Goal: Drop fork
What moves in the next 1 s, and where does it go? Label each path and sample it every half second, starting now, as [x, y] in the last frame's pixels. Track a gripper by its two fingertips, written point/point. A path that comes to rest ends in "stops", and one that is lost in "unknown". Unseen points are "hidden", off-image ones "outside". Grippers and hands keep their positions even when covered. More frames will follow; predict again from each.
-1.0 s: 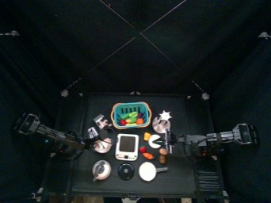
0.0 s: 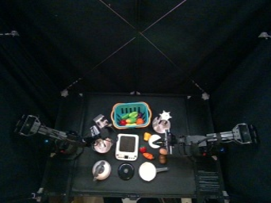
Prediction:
left gripper: [112, 143]/[111, 142] [105, 144]/[103, 143] [103, 145]/[95, 145]

